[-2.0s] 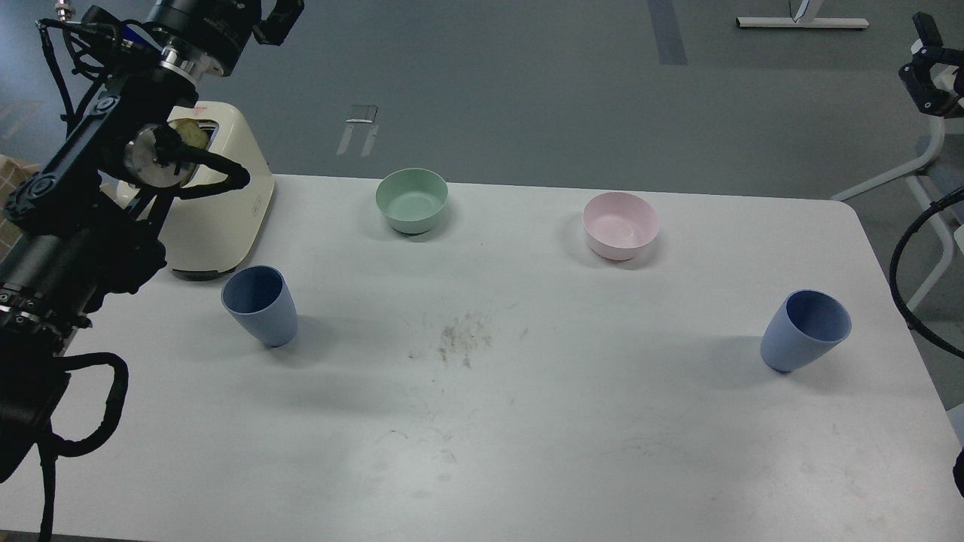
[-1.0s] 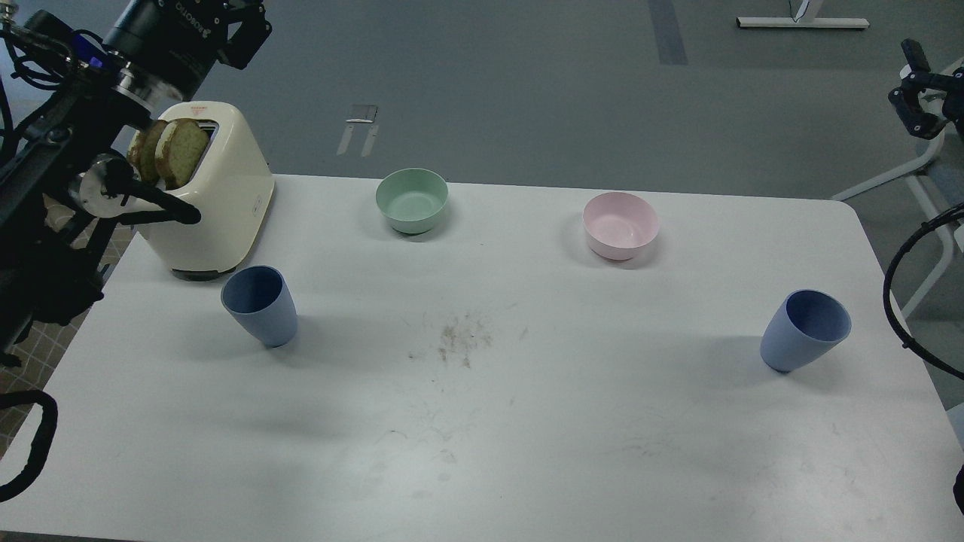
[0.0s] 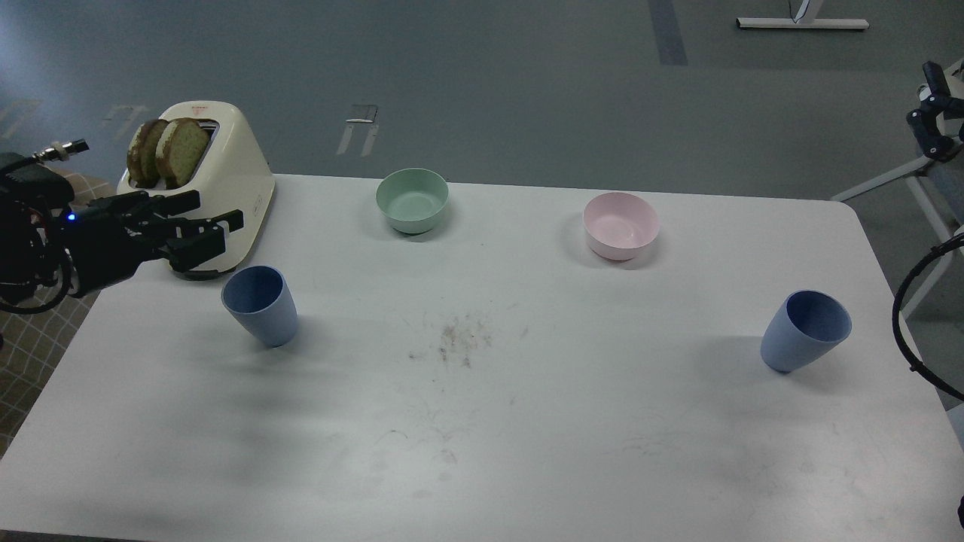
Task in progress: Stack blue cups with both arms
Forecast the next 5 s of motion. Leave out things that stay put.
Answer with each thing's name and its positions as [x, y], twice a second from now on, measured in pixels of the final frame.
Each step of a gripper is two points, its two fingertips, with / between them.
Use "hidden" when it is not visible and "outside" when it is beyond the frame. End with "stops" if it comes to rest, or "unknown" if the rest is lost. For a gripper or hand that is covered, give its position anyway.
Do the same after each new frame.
blue cup: [261, 306] [261, 306] [261, 306] [270, 300] [338, 230] [468, 266] [498, 299] [497, 303] stops
robot's left gripper: [245, 217]/[205, 198] [249, 266]/[214, 250] [252, 282]/[231, 275] [249, 276]/[249, 276] [327, 198]/[327, 198] [482, 227]/[482, 227] [498, 278]/[498, 278] [498, 279]/[492, 270] [520, 226]/[482, 188] outside outside/[230, 2]
robot's right gripper: outside/[942, 55] outside/[949, 69] outside/[953, 70] outside/[955, 72] outside outside outside outside outside outside outside

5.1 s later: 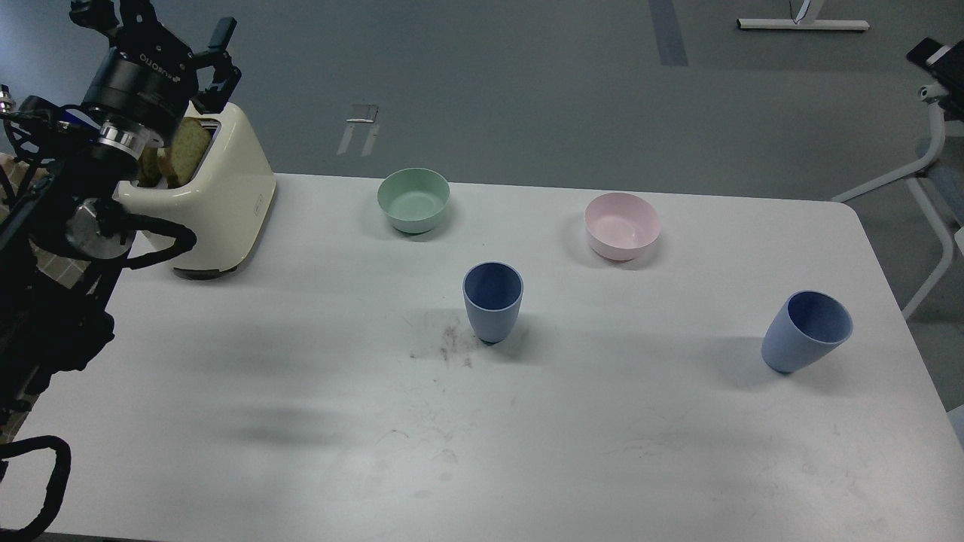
blue cup: [804, 331] [804, 331] [804, 331] [803, 330] [801, 328] [781, 311] [637, 230] [500, 192] [484, 234] [479, 262] [492, 265]
robot's left gripper: outside/[229, 11] outside/[242, 11] outside/[246, 15] outside/[253, 27] outside/[254, 18] outside/[249, 16] outside outside stops
robot's right gripper: [947, 22]/[962, 76] [799, 191]/[853, 199] [789, 271]/[848, 261] [812, 303]/[861, 297] [819, 308]/[830, 307] [830, 299]/[830, 299] [807, 155]/[807, 155] [529, 162]/[529, 162] [499, 234]/[499, 234] [494, 233]/[494, 233] [514, 231]/[514, 231]

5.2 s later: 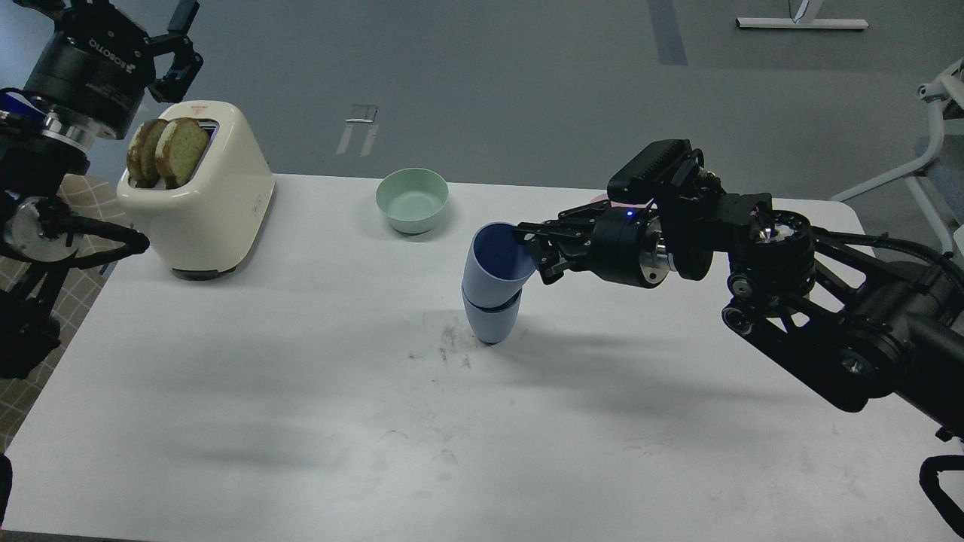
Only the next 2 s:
robot's right gripper: [516, 237]/[516, 237] [505, 253]/[537, 228] [514, 214]/[564, 185] outside/[686, 8] outside/[855, 4]

